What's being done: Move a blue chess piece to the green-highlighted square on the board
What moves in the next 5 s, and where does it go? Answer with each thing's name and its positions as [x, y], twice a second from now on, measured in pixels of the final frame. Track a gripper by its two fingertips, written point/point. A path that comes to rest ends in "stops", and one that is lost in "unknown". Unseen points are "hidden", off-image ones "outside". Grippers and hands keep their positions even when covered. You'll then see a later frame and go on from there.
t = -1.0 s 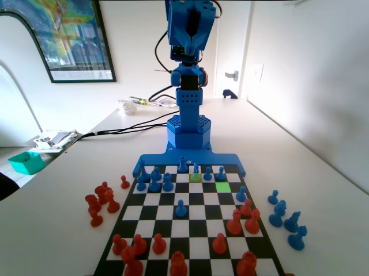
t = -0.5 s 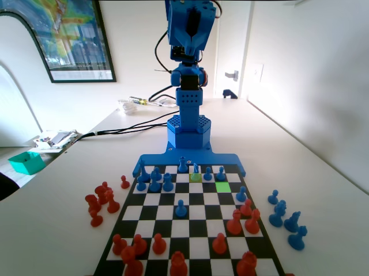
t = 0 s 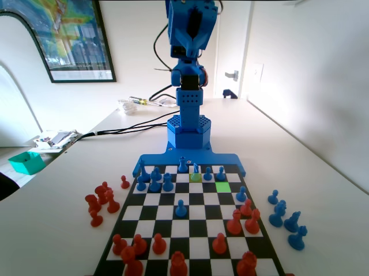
blue chess knight: [196, 173] [196, 173] [196, 173] [196, 173] [196, 173] [196, 173] [195, 173] [195, 172] [192, 169] [210, 173] [223, 176]
gripper: [191, 75]/[191, 75] [198, 100]/[198, 100] [200, 135]/[200, 135] [192, 154]/[195, 159] [192, 169]/[195, 174] [193, 172]/[197, 177] [193, 174]/[196, 179] [193, 178]/[193, 178] [189, 171]/[190, 172] [205, 168]/[205, 169] [221, 180]/[221, 180]

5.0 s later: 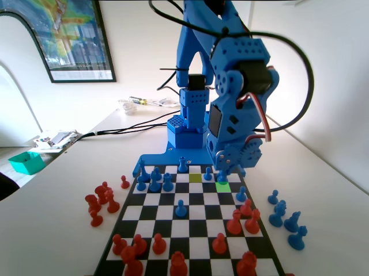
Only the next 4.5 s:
gripper: [221, 180]/[221, 180] [220, 183]/[220, 183] [220, 183]/[223, 192] [224, 163]/[229, 173] [212, 86]/[215, 86] [197, 56]/[198, 50] [192, 80]/[192, 78] [194, 81]/[194, 81] [190, 75]/[190, 75] [190, 75]/[190, 75]

